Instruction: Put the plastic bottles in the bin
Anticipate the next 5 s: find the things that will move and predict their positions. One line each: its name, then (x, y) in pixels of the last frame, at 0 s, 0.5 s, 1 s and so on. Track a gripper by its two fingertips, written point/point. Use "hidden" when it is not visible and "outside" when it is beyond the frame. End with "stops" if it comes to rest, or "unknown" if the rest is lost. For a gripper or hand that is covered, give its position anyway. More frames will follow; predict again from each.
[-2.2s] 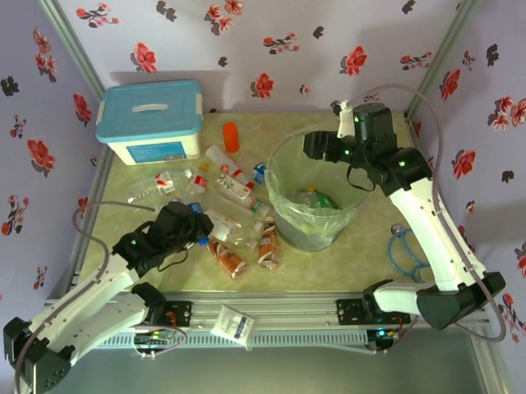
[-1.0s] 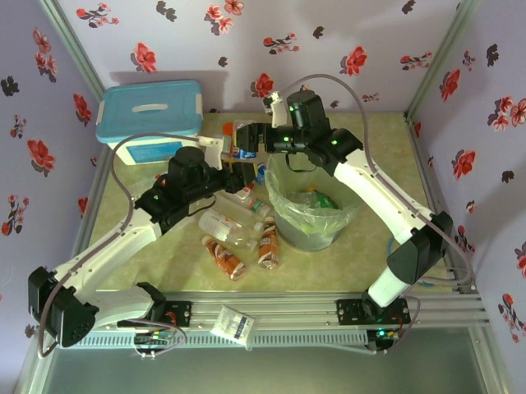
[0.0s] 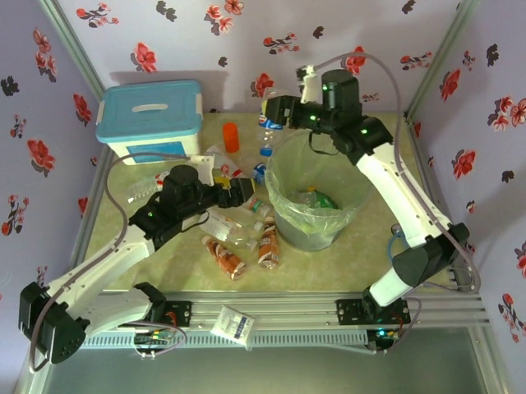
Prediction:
clear bottle with blue label and blue cap: (270, 121) (321, 142) (331, 178) (329, 195) (323, 202) (328, 204) stops
robot's left gripper: (230, 180)/(253, 181) (204, 191)/(231, 189) (193, 200)/(222, 196) (191, 203)/(220, 199) (192, 203)/(221, 199) (175, 211)/(206, 204) (146, 229)/(175, 215) (139, 233)/(164, 213) (154, 245)/(157, 217) (160, 245)/(154, 218) (159, 237)/(154, 222)
robot's right gripper: (265, 107)/(277, 108) (315, 126)/(331, 126) (321, 172)/(336, 171) (320, 188)/(338, 187) (318, 188)/(340, 187) (316, 160)/(338, 159) (318, 149)/(341, 148) (322, 150)/(345, 150) (323, 153)/(346, 153) (325, 157)/(348, 157) (325, 157)/(348, 157)

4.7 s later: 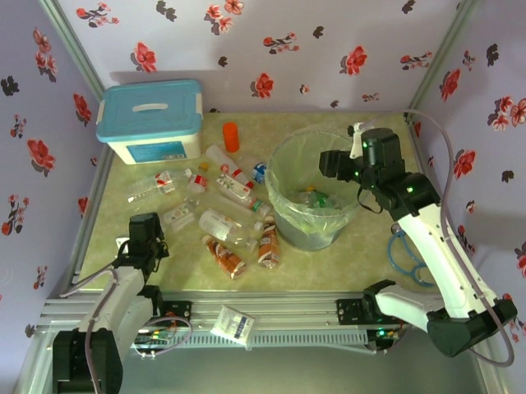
square clear bottle with green cap: (174, 220) (172, 219) (174, 206) (189, 173) (209, 148) (215, 142) (214, 134) (279, 116) (317, 140) (301, 173) (299, 194)
robot's left gripper: (160, 243)/(153, 220) (158, 234)/(154, 223) (148, 217)/(145, 207) (167, 175)/(163, 166) (196, 150)/(191, 142) (199, 146)/(193, 138) (202, 153)/(189, 133) (178, 177)/(180, 153) (168, 199)/(187, 179) (160, 212)/(181, 192) (156, 217)/(177, 197)
robot's right gripper: (325, 157)/(348, 157) (325, 158)/(348, 158) (323, 152)/(346, 152) (268, 139)/(291, 132) (224, 145)/(249, 140) (219, 143)/(233, 142) (219, 137)/(232, 136) (285, 107)/(304, 104) (323, 145)/(343, 138) (300, 170)/(316, 164) (293, 193)/(307, 188)

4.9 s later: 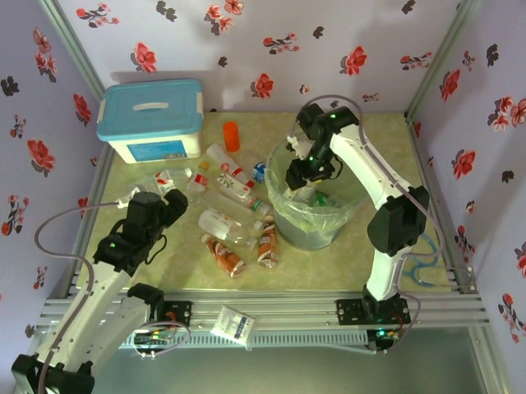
brown coffee bottle: (224, 256) (224, 256) (224, 256) (224, 256) (224, 256) (224, 253) (214, 240) (209, 193) (240, 146) (260, 139) (263, 137)
clear bottle with white and orange label: (226, 229) (226, 229) (226, 229) (226, 229) (226, 229) (226, 228) (225, 231) (219, 240) (211, 253) (204, 266) (199, 278)
robot's left gripper: (156, 216)/(177, 196) (155, 218)/(177, 198) (154, 219)/(176, 199) (166, 227)/(188, 208) (206, 260)/(224, 241) (231, 269)/(245, 251) (222, 261)/(231, 249) (198, 201)/(209, 192) (247, 160)/(256, 158) (259, 158)/(268, 159) (262, 158)/(271, 159)
robot's right gripper: (294, 189)/(308, 184) (293, 186)/(313, 180) (298, 187)/(311, 184) (307, 169)/(325, 165) (312, 143)/(338, 140) (313, 142)/(339, 140) (313, 142)/(339, 140) (298, 136)/(323, 134) (265, 130)/(286, 129) (248, 126)/(261, 129) (249, 126)/(255, 129)

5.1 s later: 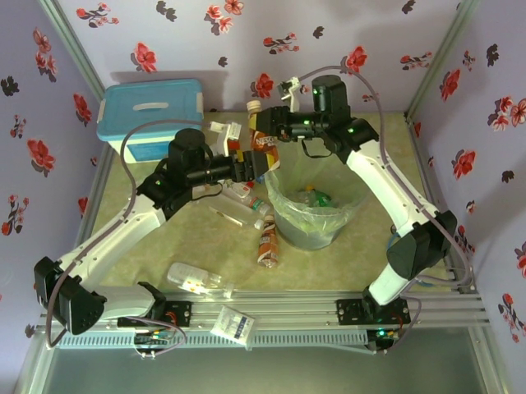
brown coffee bottle: (264, 137) (305, 147) (320, 167) (321, 191) (320, 199) stops
clear bottle with white and orange label: (198, 281) (197, 288) (196, 291) (196, 291) (196, 291) (196, 291) (196, 291) (198, 290) (201, 286) (207, 275) (205, 241)
robot's left gripper: (260, 157)/(273, 158) (233, 173)/(250, 170) (216, 202)/(239, 195) (202, 220)/(227, 213) (189, 251)/(222, 249) (177, 276)/(207, 262) (189, 290)/(211, 263) (194, 299)/(218, 273) (204, 294)/(223, 268) (212, 277)/(224, 259) (209, 243)/(221, 227)
robot's right gripper: (251, 124)/(257, 127) (297, 121)/(305, 123) (313, 166)/(324, 167) (310, 182)/(324, 185) (306, 182)/(328, 184) (306, 180)/(327, 182) (306, 177)/(328, 180) (307, 174)/(328, 177) (308, 174)/(329, 176) (309, 170)/(330, 172) (311, 158)/(334, 161)

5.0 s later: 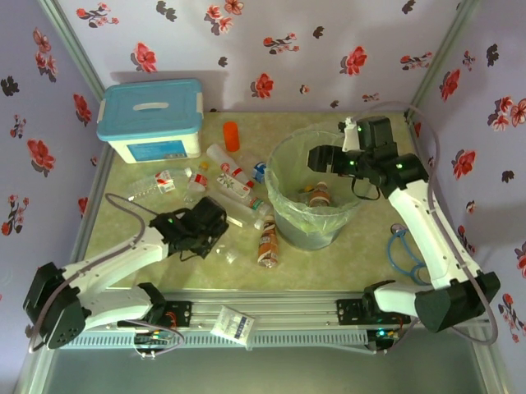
square clear bottle with green cap: (299, 203) (299, 203) (299, 203) (299, 203) (301, 203) (313, 202) (325, 201) hidden hidden hidden hidden
brown coffee bottle: (319, 198) (319, 198) (319, 198) (319, 198) (321, 198) (333, 197) (345, 197) (344, 199) (344, 201) (337, 201) (328, 200)
clear bottle with white and orange label: (205, 241) (224, 195) (240, 156) (246, 151) (258, 149) (304, 137) (351, 125) (336, 151) (321, 177) (329, 188) (344, 195)
bin with green liner: (317, 185) (317, 185) (317, 185) (317, 185) (319, 185) (333, 185) (346, 184) (345, 186) stops
robot's left gripper: (210, 244)/(222, 228) (214, 170)/(230, 165) (241, 159)/(253, 163) (252, 154)/(261, 157) (255, 153)/(264, 156) (243, 153)/(257, 155) (239, 155)/(256, 151) (226, 164)/(247, 160) (215, 170)/(238, 166) (210, 173)/(233, 168) (208, 174)/(231, 169)
robot's right gripper: (311, 158)/(333, 161) (279, 135)/(296, 138) (244, 131)/(259, 134) (241, 131)/(253, 133) (241, 133)/(250, 134) (293, 106)/(308, 107) (336, 106)/(356, 107) (340, 157)/(361, 158) (304, 172)/(321, 173) (338, 169)/(358, 167) (330, 183)/(349, 181)

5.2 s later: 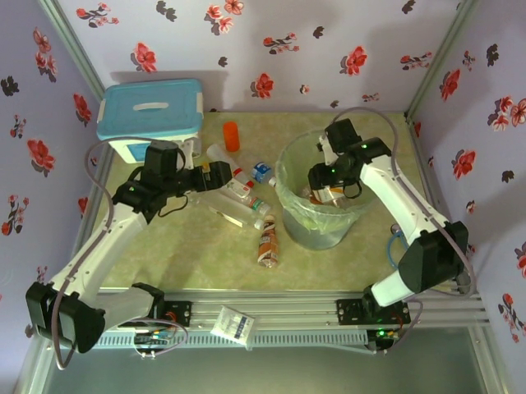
brown coffee bottle: (316, 199) (313, 197) (311, 195) (315, 189) (319, 180) stops
clear bottle with red and white label: hidden hidden hidden hidden (157, 185) (157, 185) (153, 182) (148, 178) (142, 174) (162, 156) (205, 153)
robot's left gripper: (206, 175)/(230, 170) (201, 177)/(226, 172) (200, 180)/(224, 174) (192, 186)/(219, 179) (137, 201)/(163, 184) (142, 212)/(145, 185) (148, 199)/(143, 174) (147, 198)/(142, 179) (129, 187)/(125, 168) (146, 157)/(150, 143) (195, 145)/(200, 136)
robot's right gripper: (314, 184)/(332, 181) (310, 177)/(335, 172) (315, 176)/(330, 173) (315, 166)/(340, 162) (325, 153)/(352, 151) (326, 157)/(353, 156) (336, 162)/(364, 161) (338, 164)/(365, 163) (323, 155)/(349, 154) (258, 157)/(279, 145) (221, 168)/(241, 153)

